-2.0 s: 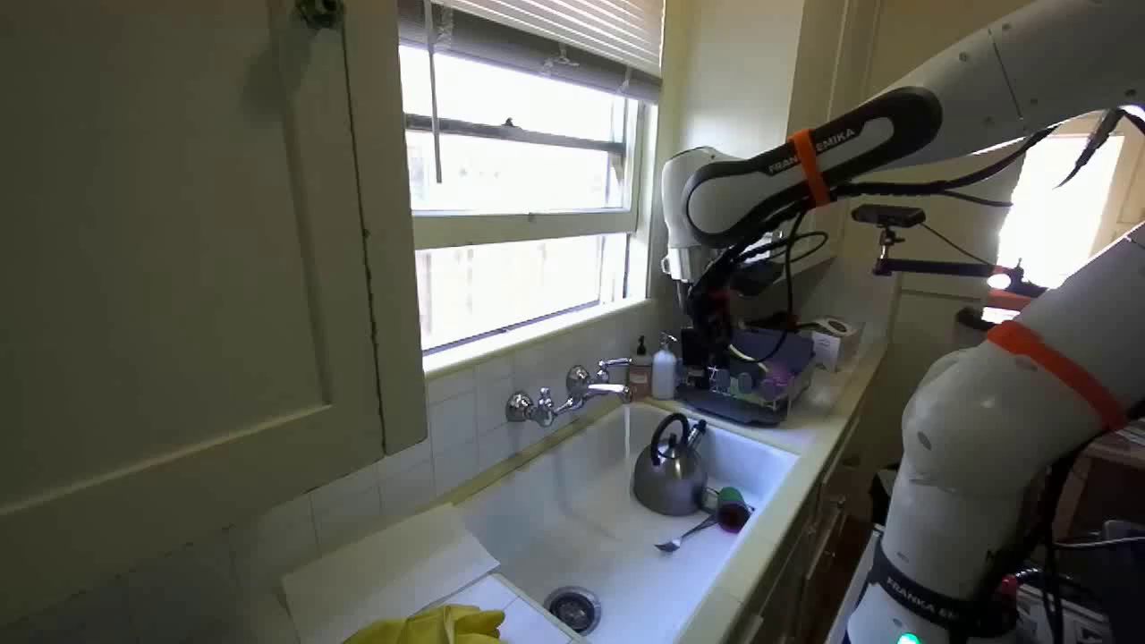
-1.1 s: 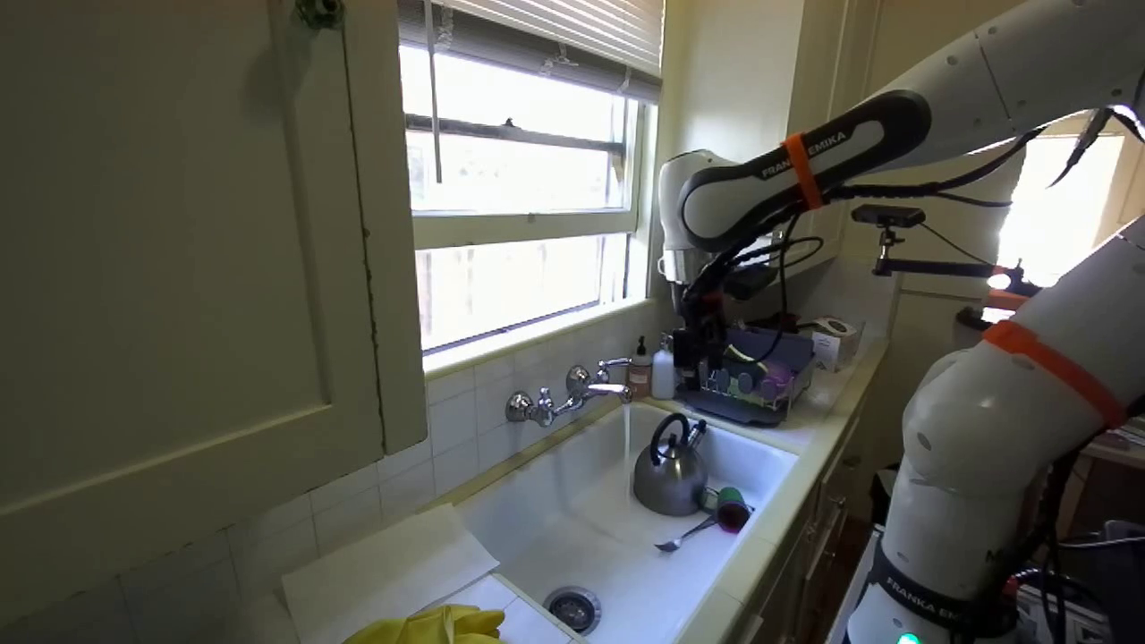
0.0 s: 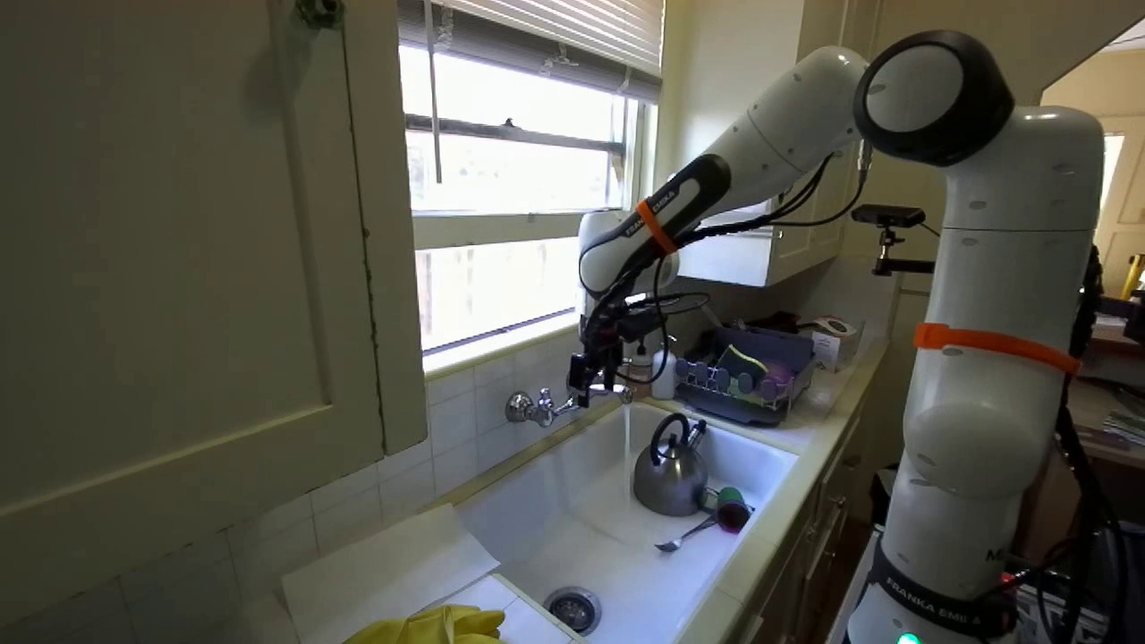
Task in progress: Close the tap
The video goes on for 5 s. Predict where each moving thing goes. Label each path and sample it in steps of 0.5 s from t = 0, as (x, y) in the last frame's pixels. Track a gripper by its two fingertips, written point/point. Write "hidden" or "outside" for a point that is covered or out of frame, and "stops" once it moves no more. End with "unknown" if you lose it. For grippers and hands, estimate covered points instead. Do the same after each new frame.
gripper: (608, 390)/(585, 406) (591, 392)/(568, 408) (583, 391)/(561, 407) (568, 401)/(549, 418) (555, 408)/(539, 427) (543, 410)/(528, 429) (534, 409)/(515, 429) (534, 409)/(510, 429) (539, 406)/(519, 427) (577, 385)/(560, 404) (635, 359)/(614, 374)

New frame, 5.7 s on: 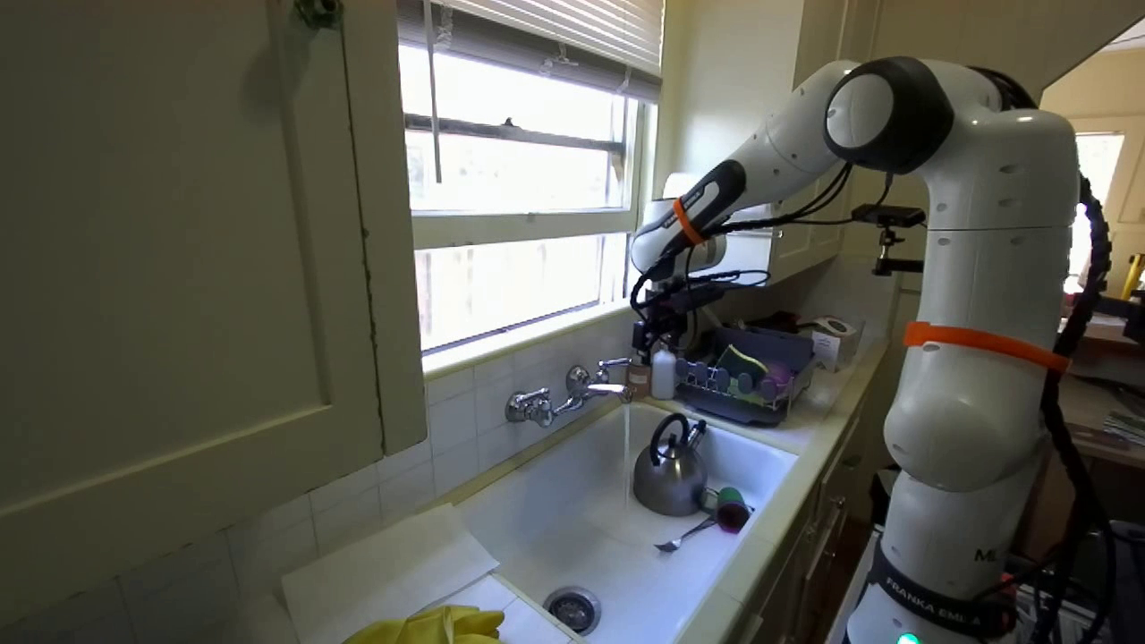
gripper: (673, 353)/(648, 365) (672, 359)/(646, 371) (664, 361)/(637, 374) (658, 363)/(631, 375) (658, 363)/(631, 375) (656, 361)/(629, 373) (648, 359)/(622, 370) (646, 360)/(621, 369) (646, 358)/(622, 369) (651, 352)/(629, 365) (654, 349)/(632, 361)

